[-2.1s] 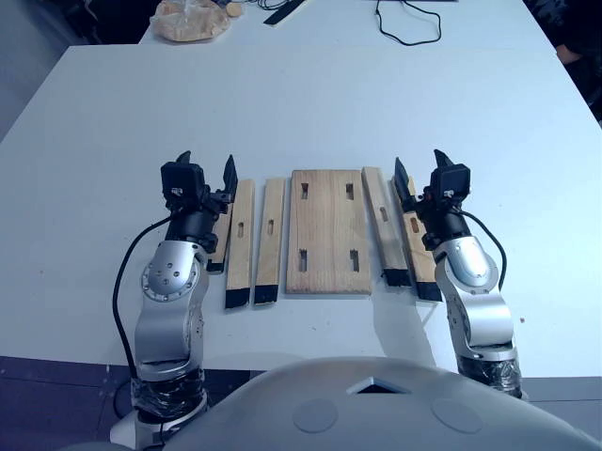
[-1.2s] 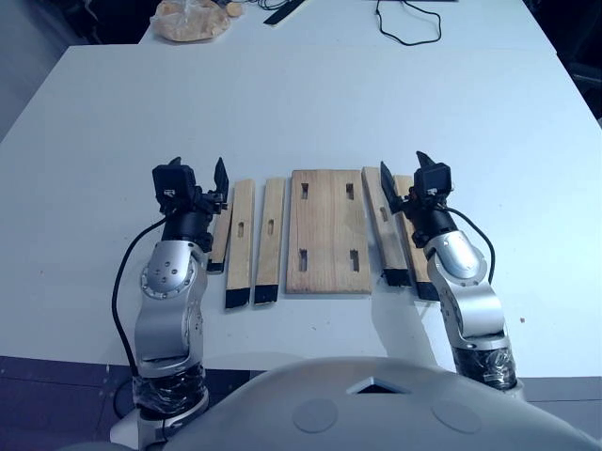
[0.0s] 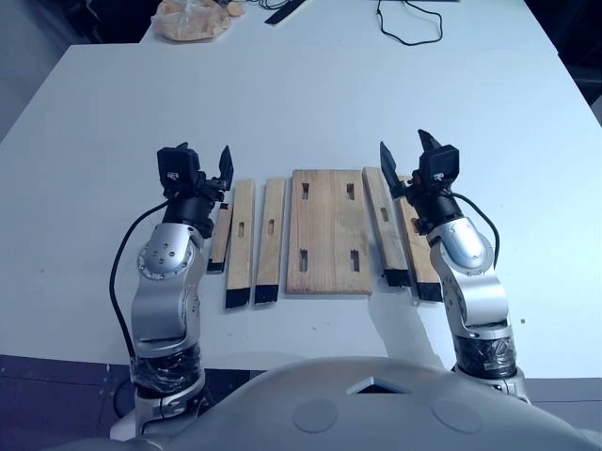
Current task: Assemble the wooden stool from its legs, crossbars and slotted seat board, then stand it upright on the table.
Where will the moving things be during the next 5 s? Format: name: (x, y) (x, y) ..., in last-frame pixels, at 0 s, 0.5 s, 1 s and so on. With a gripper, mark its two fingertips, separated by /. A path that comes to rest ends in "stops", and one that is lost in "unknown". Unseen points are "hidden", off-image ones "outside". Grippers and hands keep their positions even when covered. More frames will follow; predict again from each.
short wooden crossbar with black ends: (220, 239) (220, 239) (220, 239) (220, 239) (220, 239) (215, 229) (206, 214) (219, 181) (309, 110) (350, 152) (353, 160)
left gripper: (186, 142)/(228, 145) (183, 218)/(223, 223) (180, 245)/(215, 249) (187, 249)/(222, 253) (195, 253)/(228, 258) (194, 244)/(224, 249) (189, 227)/(214, 231) (203, 198)/(222, 204) (283, 146)/(297, 165) (314, 175)/(325, 202) (314, 184)/(325, 212)
right gripper: (381, 141)/(419, 130) (417, 159)/(457, 152) (415, 160)/(455, 154) (413, 164)/(452, 158) (412, 168)/(450, 162) (409, 167)/(447, 160) (406, 163)/(444, 155) (394, 157)/(428, 146) (359, 147)/(365, 123) (358, 163)/(337, 123) (349, 170)/(339, 144)

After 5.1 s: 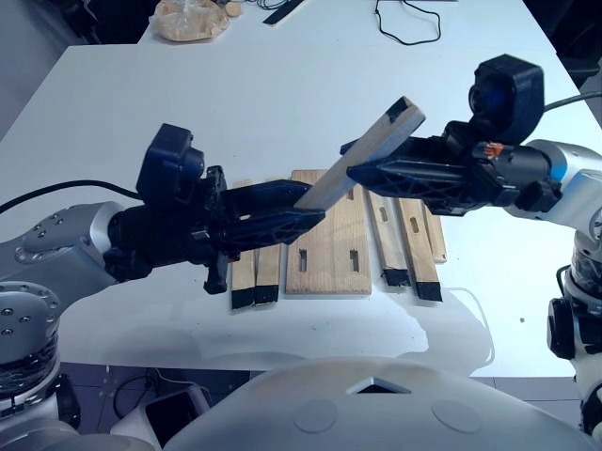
short wooden crossbar with black ends: (354, 162) (396, 175) (439, 189) (431, 206) (428, 213) (421, 201) (417, 197) (427, 207) (432, 207) (429, 199) (430, 199)
left gripper: (314, 186)/(325, 214) (299, 185)/(316, 210) (284, 183)/(306, 206) (286, 186)/(309, 209) (287, 187)/(309, 210) (289, 183)/(310, 206) (293, 180)/(313, 204) (296, 182)/(315, 208) (295, 185)/(314, 210) (292, 186)/(311, 211) (294, 182)/(313, 207)
right gripper: (347, 171)/(340, 148) (390, 185)/(386, 164) (434, 198)/(433, 179) (425, 215)/(424, 196) (422, 222)/(420, 203) (415, 208)/(413, 191) (410, 204)/(410, 188) (413, 225)/(414, 207) (417, 205)/(420, 183) (419, 148)/(426, 120) (384, 144)/(393, 113)

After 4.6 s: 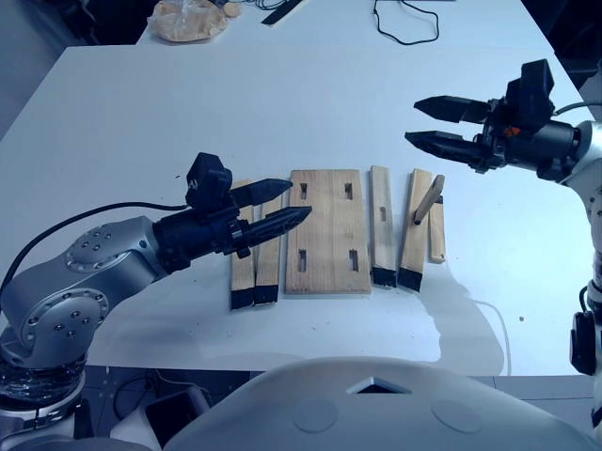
short wooden crossbar with black ends: (429, 199) (430, 199) (437, 204) (431, 200) (423, 187) (429, 186) (429, 176) (396, 106) (382, 78) (394, 102) (354, 157)
slotted wooden leg with black tip: (415, 229) (415, 229) (417, 226) (418, 229) (415, 215) (415, 215) (412, 207) (349, 174) (301, 156) (287, 155) (253, 176)
left gripper: (293, 183)/(312, 208) (294, 182)/(313, 207) (294, 186)/(311, 210) (290, 188)/(309, 210) (284, 195)/(306, 215) (285, 197)/(308, 216) (279, 193)/(303, 212) (286, 169)/(319, 188) (300, 150)/(330, 172) (310, 142)/(329, 168) (285, 164)/(297, 194)
right gripper: (404, 135)/(413, 105) (379, 146)/(388, 116) (381, 148)/(392, 119) (400, 286)/(401, 260) (422, 258)/(425, 230) (415, 249)/(432, 228) (413, 236)/(434, 223) (390, 214)/(406, 193) (372, 210)/(381, 180) (368, 220)/(370, 190) (389, 190)/(395, 169)

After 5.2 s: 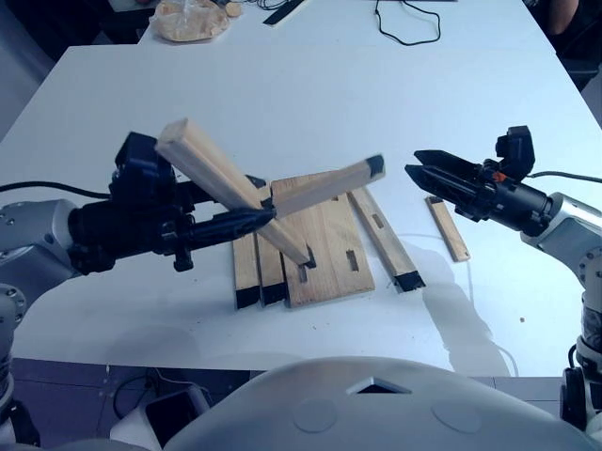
short wooden crossbar with black ends: (325, 187) (325, 219) (332, 231) (340, 235) (326, 225) (344, 240) (341, 240) stops
slotted wooden leg with black tip: (243, 244) (243, 244) (245, 243) (245, 243) (243, 243) (243, 243) (243, 243) (243, 243) (239, 242) (219, 236) (214, 232)
slotted wooden leg with black tip: (268, 241) (268, 241) (268, 241) (268, 241) (266, 241) (266, 241) (266, 241) (266, 241) (263, 237) (253, 228) (244, 226)
wooden seat board with four slots: (319, 238) (319, 238) (320, 237) (324, 225) (315, 214) (333, 224) stops
slotted wooden leg with black tip: (233, 191) (257, 225) (265, 236) (276, 236) (261, 219) (277, 232) (273, 233) stops
left gripper: (266, 181)/(277, 212) (277, 210)/(287, 240) (286, 223)/(294, 253) (297, 225)/(303, 256) (284, 214)/(286, 244) (287, 226)/(292, 257) (257, 238)/(274, 259) (227, 250)/(256, 261) (228, 267)/(258, 275) (195, 249)/(223, 257) (185, 244)/(212, 255)
right gripper: (404, 167)/(414, 152) (400, 163)/(411, 148) (400, 163)/(412, 148) (397, 160)/(409, 146) (394, 163)/(406, 148) (394, 159)/(405, 147) (402, 163)/(415, 152) (410, 167)/(424, 157) (408, 168)/(422, 158) (409, 169)/(423, 159) (407, 173)/(422, 164)

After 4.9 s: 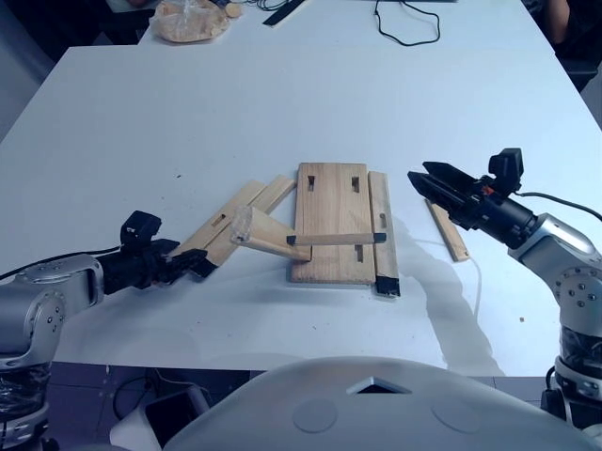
left gripper: (180, 243)/(207, 252) (199, 244)/(225, 259) (189, 231)/(215, 247) (183, 237)/(209, 252) (183, 235)/(208, 250) (179, 227)/(204, 240) (169, 215)/(195, 228) (161, 211)/(185, 226) (155, 209)/(179, 226) (166, 214)/(187, 234) (153, 223)/(176, 240)
right gripper: (407, 173)/(422, 163) (407, 175)/(423, 165) (407, 177)/(423, 167) (406, 175)/(422, 164) (406, 173)/(421, 164) (405, 174)/(420, 164) (404, 176)/(419, 165) (402, 178)/(417, 167) (400, 181)/(415, 170) stops

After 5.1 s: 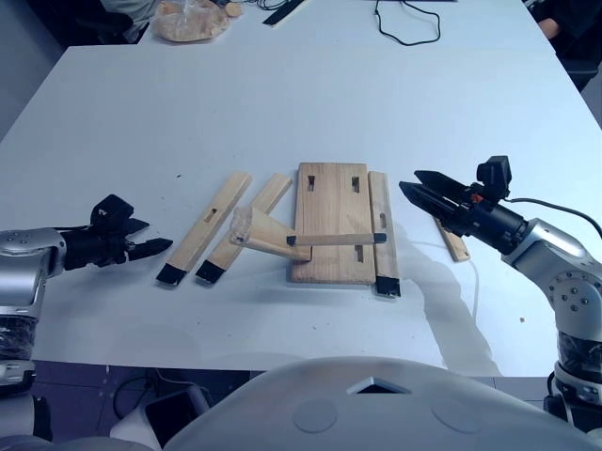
slotted wooden leg with black tip: (205, 227) (205, 227) (204, 226) (199, 211) (214, 155) (288, 106) (362, 57) (391, 53) (418, 105) (446, 169) (429, 208)
left gripper: (150, 225)/(173, 241) (172, 222)/(197, 240) (177, 235)/(201, 250) (176, 222)/(196, 234) (189, 174)/(209, 190) (239, 134)/(261, 166) (289, 94)/(312, 143) (295, 110)/(314, 161) (263, 156)/(280, 201) (226, 204)/(240, 243) (226, 215)/(240, 256)
right gripper: (399, 183)/(414, 172) (400, 188)/(415, 177) (398, 187)/(413, 176) (401, 178)/(416, 167) (406, 140)/(420, 125) (373, 114)/(377, 84) (340, 88)/(334, 42) (329, 108)/(324, 66) (360, 154)/(359, 119) (400, 203)/(403, 174) (386, 236)/(389, 207)

